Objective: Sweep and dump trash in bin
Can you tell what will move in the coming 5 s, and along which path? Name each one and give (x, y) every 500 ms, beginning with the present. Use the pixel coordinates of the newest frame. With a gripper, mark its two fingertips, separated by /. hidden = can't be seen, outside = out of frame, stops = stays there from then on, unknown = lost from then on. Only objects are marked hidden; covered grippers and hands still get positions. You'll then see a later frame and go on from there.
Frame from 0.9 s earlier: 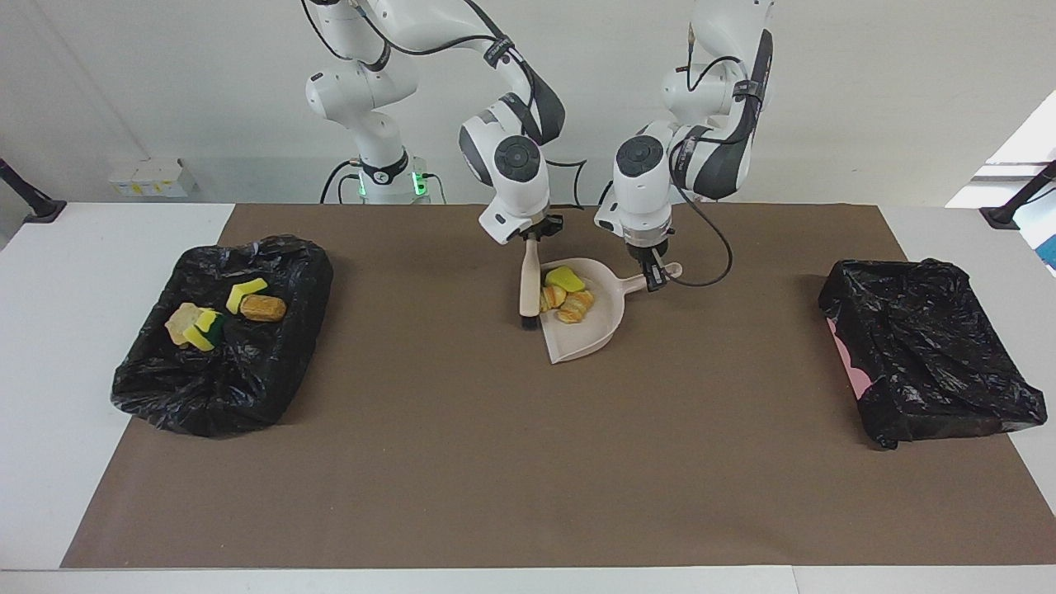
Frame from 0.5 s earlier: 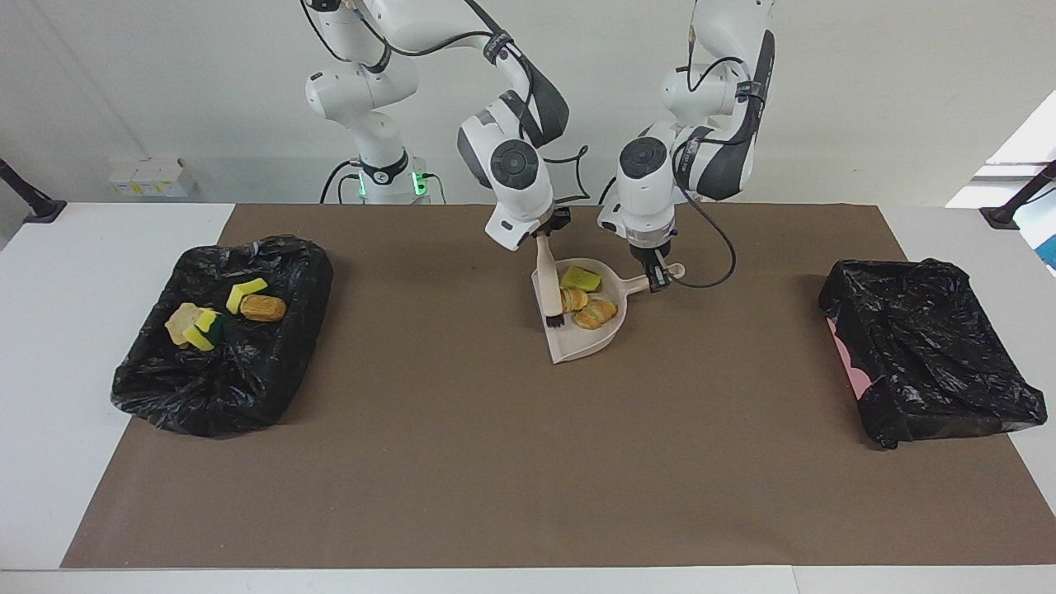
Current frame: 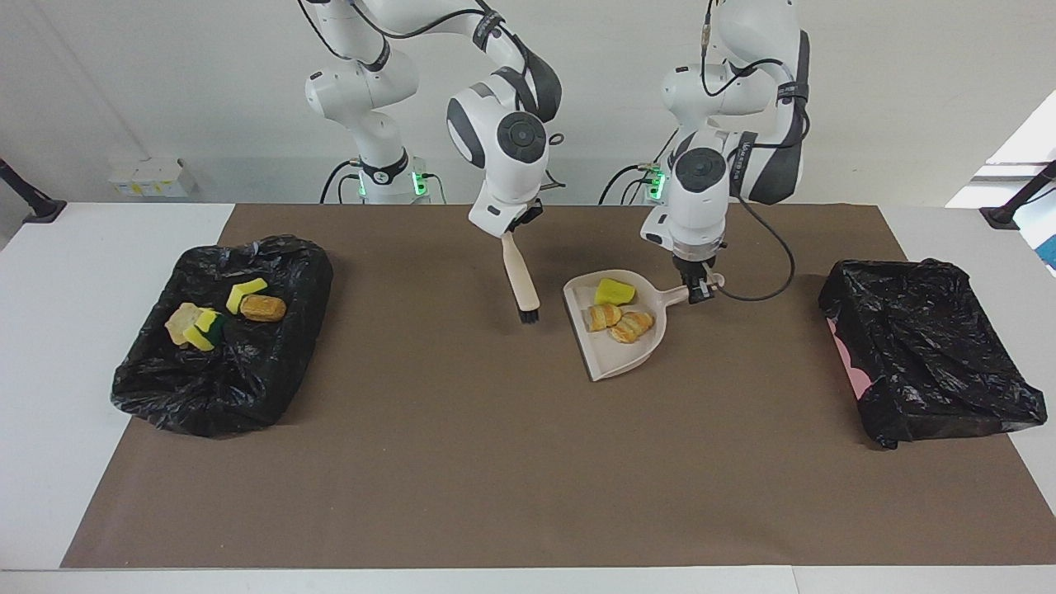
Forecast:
beige dustpan: (622, 322) (696, 318) (804, 305) (921, 290) (989, 300) (1010, 296) (1024, 284) (1014, 285) (977, 296) (930, 316) (803, 365)
beige brush with black bristles: (518, 272) (561, 249) (585, 245) stops
yellow sponge piece: (615, 292) (687, 286) (786, 271) (893, 260) (959, 271) (973, 272) (929, 292) (937, 290) hidden hidden (937, 290)
small bread chunk: (604, 315) (676, 312) (780, 299) (892, 287) (952, 301) (936, 314) (929, 345) (914, 349) (917, 350) hidden (917, 350)
striped golden croissant: (632, 327) (707, 322) (817, 308) (936, 292) (1000, 299) (997, 299) (906, 315) (906, 314) (906, 314) hidden (906, 314)
robot's left gripper: (686, 290)/(692, 302) (767, 287)/(774, 299) (899, 257)/(913, 268) (1025, 227)/(1044, 236) outside outside outside outside (1023, 224)/(1043, 234) (895, 267)/(915, 274) (781, 286)/(800, 290)
robot's right gripper: (496, 233)/(507, 231) (542, 211)/(552, 210) (577, 211)/(587, 211) (580, 218)/(601, 217) (562, 221)/(603, 219) (514, 226)/(561, 217) (436, 257)/(488, 247) (332, 282)/(388, 276) (266, 290)/(325, 291) (244, 265)/(301, 271) (258, 238)/(314, 243)

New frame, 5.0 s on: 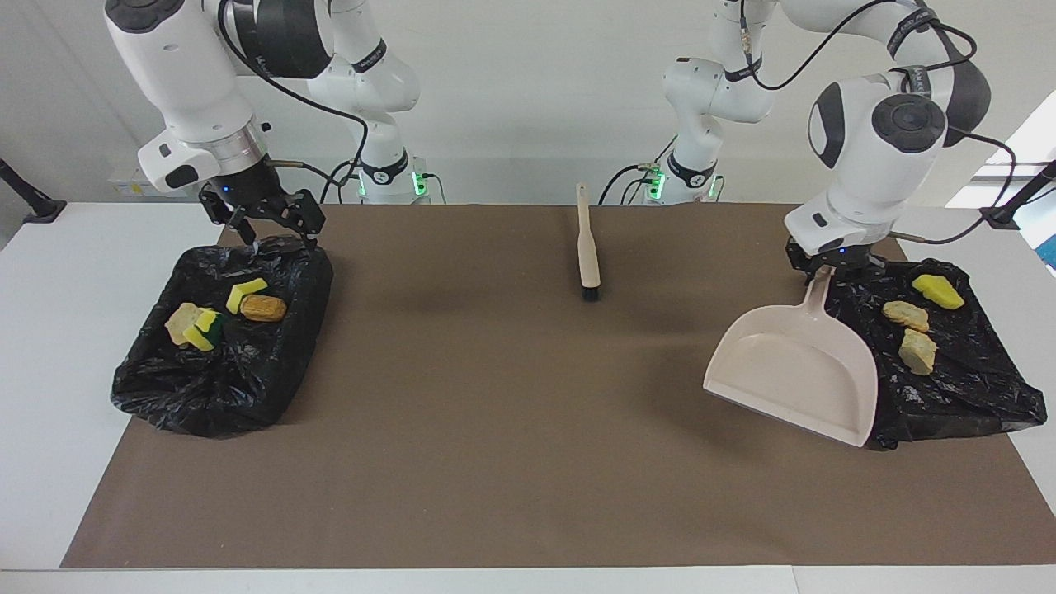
beige dustpan: (795, 368) (743, 379) (658, 394) (613, 395) (602, 393) stops
robot's left gripper: (775, 287)/(793, 291) (658, 319)/(674, 320) (603, 321)/(618, 321) (585, 324)/(602, 325) (577, 316)/(621, 318) (692, 273)/(743, 276) (810, 251)/(863, 258) (839, 221)/(895, 227) (824, 198)/(884, 205) stops

